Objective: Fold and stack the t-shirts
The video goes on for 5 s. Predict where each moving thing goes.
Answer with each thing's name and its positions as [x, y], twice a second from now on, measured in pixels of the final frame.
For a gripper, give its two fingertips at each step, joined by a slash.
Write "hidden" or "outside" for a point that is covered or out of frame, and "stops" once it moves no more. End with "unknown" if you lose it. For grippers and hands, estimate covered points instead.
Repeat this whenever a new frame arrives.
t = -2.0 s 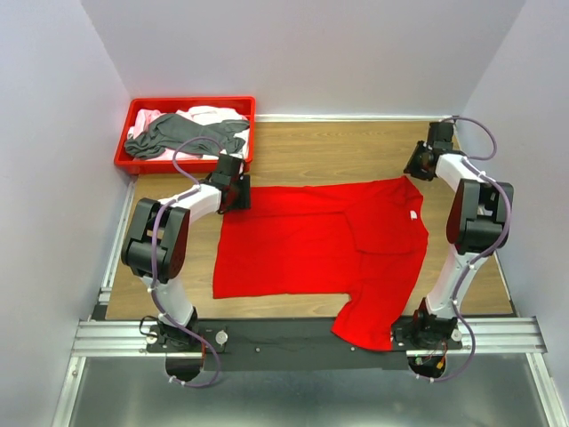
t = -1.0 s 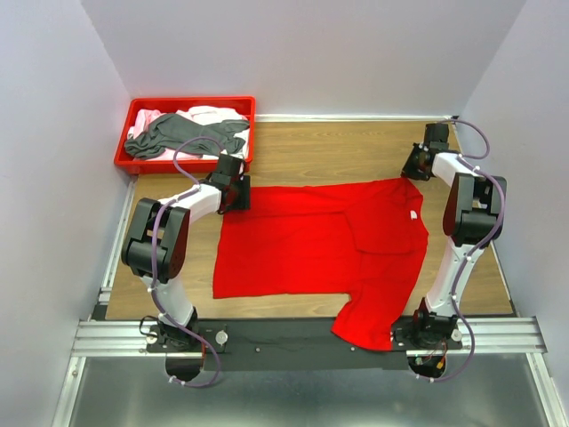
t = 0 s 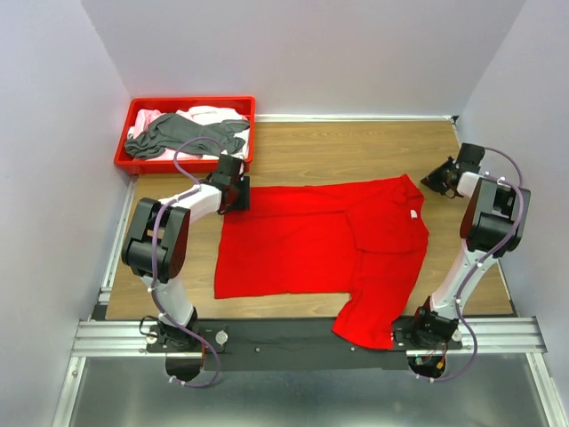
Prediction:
red t-shirt: [332, 248] [332, 248] [332, 248] [332, 248] [334, 247] [344, 238] [348, 233] [347, 232] [345, 230] stops
robot's left gripper: [229, 205]/[244, 206] [228, 205]/[244, 206] [228, 205]/[244, 206] [228, 205]/[244, 206] [228, 205]/[243, 206] [231, 199]/[248, 198] [216, 178]/[239, 175] [177, 188]/[204, 181] [178, 190]/[204, 183] [189, 193]/[215, 188] [225, 224]/[247, 221]
robot's right gripper: [422, 181]/[422, 181] [415, 170]/[420, 174] [403, 175]/[412, 179] [402, 173]/[411, 175] [410, 177]/[410, 177] [417, 166]/[417, 166] [409, 158]/[425, 163] [318, 175]/[332, 176] [295, 179]/[305, 179] [289, 173]/[303, 173] [349, 174]/[373, 176]

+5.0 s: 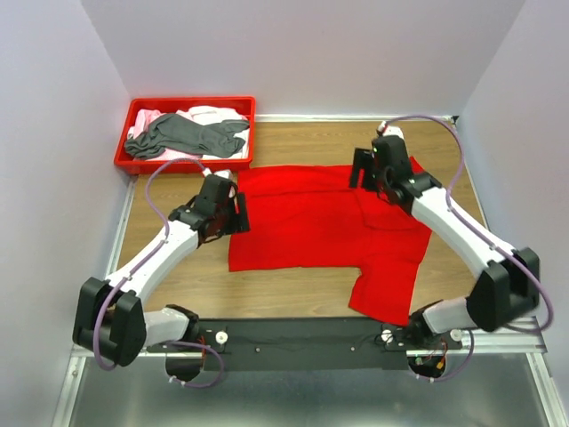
robot's left gripper: [226, 228]/[248, 226] [230, 257]/[245, 253] [231, 264]/[244, 260] [228, 265]/[242, 262] [228, 268]/[240, 264] [230, 267]/[239, 265] [236, 265]/[236, 265] [241, 250]/[241, 250] [245, 247]/[245, 247] stops
robot's right gripper: [351, 178]/[376, 180] [368, 199]/[394, 202] [370, 201]/[396, 204] [368, 202]/[395, 205] [369, 201]/[395, 204] [368, 201]/[394, 204] [368, 202]/[396, 205] [401, 228]/[424, 241] [430, 249]/[438, 258] [418, 254]/[425, 261] [420, 258]/[420, 259]

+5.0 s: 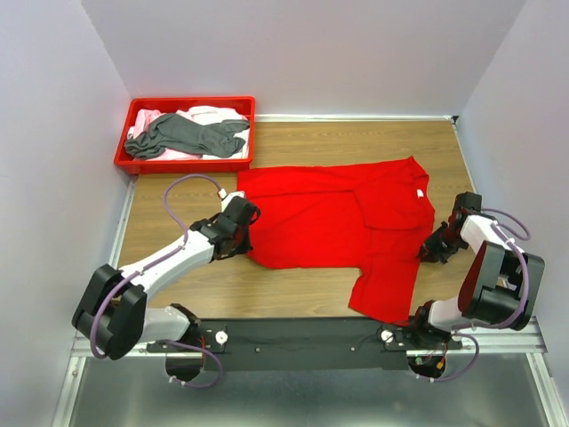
red t-shirt: [345, 226] [347, 216] [349, 208] [351, 204] [351, 204] [350, 204] [350, 204] [350, 204] [347, 200] [342, 195] [342, 194]
robot's left gripper: [244, 247]/[244, 247] [237, 245]/[237, 245] [233, 222]/[233, 222] [239, 212]/[239, 212] [241, 211]/[241, 211] [220, 199]/[247, 196] [199, 192]/[228, 186] [197, 191]/[225, 185] [198, 191]/[226, 186] [202, 193]/[230, 189] [211, 199]/[237, 197]
robot's right gripper: [420, 258]/[420, 259] [434, 239]/[434, 239] [431, 216]/[431, 216] [433, 208]/[433, 208] [433, 209]/[434, 209] [422, 192]/[441, 204] [398, 239]/[418, 250] [398, 249]/[409, 255] [403, 218]/[403, 218] [398, 184]/[398, 184] [396, 168]/[398, 169]

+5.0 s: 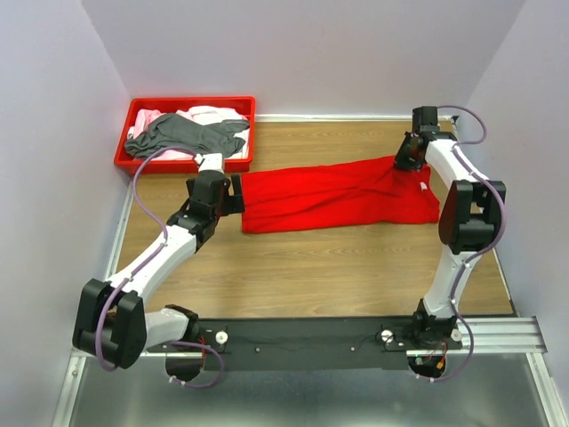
robot's left gripper: [211, 199]/[237, 197] [215, 202]/[241, 201] [248, 215]/[269, 216] [256, 218]/[277, 219] [260, 226]/[272, 225] [258, 230]/[268, 228] [252, 237]/[263, 236] [251, 238]/[261, 237] [249, 241]/[260, 239] [246, 242]/[258, 241] [222, 213]/[241, 207]
robot's right gripper: [396, 168]/[398, 169] [390, 168]/[407, 177] [410, 186]/[424, 195] [377, 185]/[390, 193] [309, 205]/[316, 206] [298, 212]/[303, 212] [294, 217]/[299, 217] [295, 220]/[299, 221] [294, 209]/[299, 209] [287, 183]/[293, 183] [256, 225]/[258, 224]

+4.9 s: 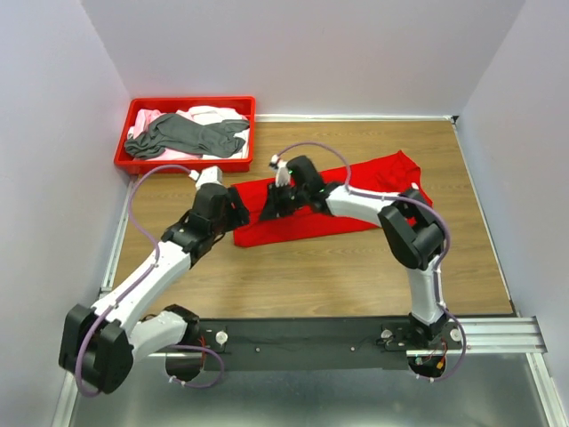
robot's left gripper: [228, 216]/[246, 210] [192, 201]/[215, 193] [191, 201]/[215, 195] [223, 209]/[244, 206] [251, 224]/[271, 223] [235, 201]/[258, 201] [228, 201]/[251, 201] [227, 199]/[251, 200] [231, 203]/[254, 204] stops
robot's right gripper: [261, 217]/[263, 217] [250, 230]/[252, 229] [244, 206]/[247, 205] [315, 165]/[325, 167] [389, 184]/[398, 191] [385, 192]/[394, 199] [382, 180]/[382, 180] [359, 159]/[360, 160] [359, 146]/[367, 150] [344, 167]/[351, 167] [343, 166]/[348, 166]

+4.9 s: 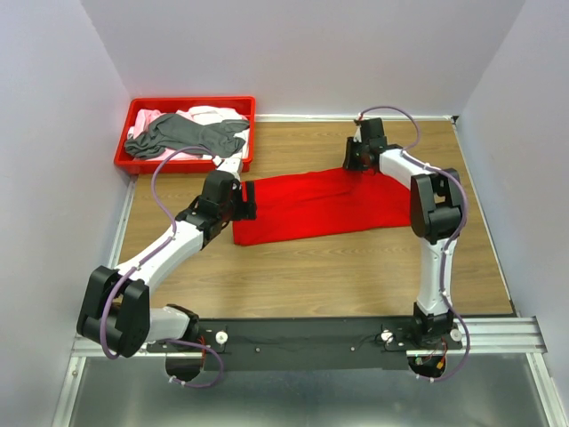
red t-shirt: [335, 200] [335, 200] [335, 200] [335, 200] [335, 200] [335, 200] [332, 203] [331, 204] [329, 203] [324, 203] [326, 210]
robot's left gripper: [232, 205]/[255, 206] [232, 205]/[254, 206] [232, 205]/[254, 206] [234, 208]/[256, 209] [244, 210]/[265, 212] [240, 225]/[261, 226] [237, 228]/[258, 228] [232, 204]/[256, 205] [240, 213]/[262, 215] [275, 263]/[295, 270] [304, 287]/[325, 297]
robot's right gripper: [343, 167]/[349, 167] [345, 166]/[345, 166] [341, 163]/[341, 163] [339, 168]/[349, 169] [404, 196]/[412, 202] [429, 217]/[431, 220] [438, 210]/[439, 213] [406, 192]/[413, 199] [394, 204]/[399, 210] [381, 157]/[387, 165] [356, 139]/[362, 146]

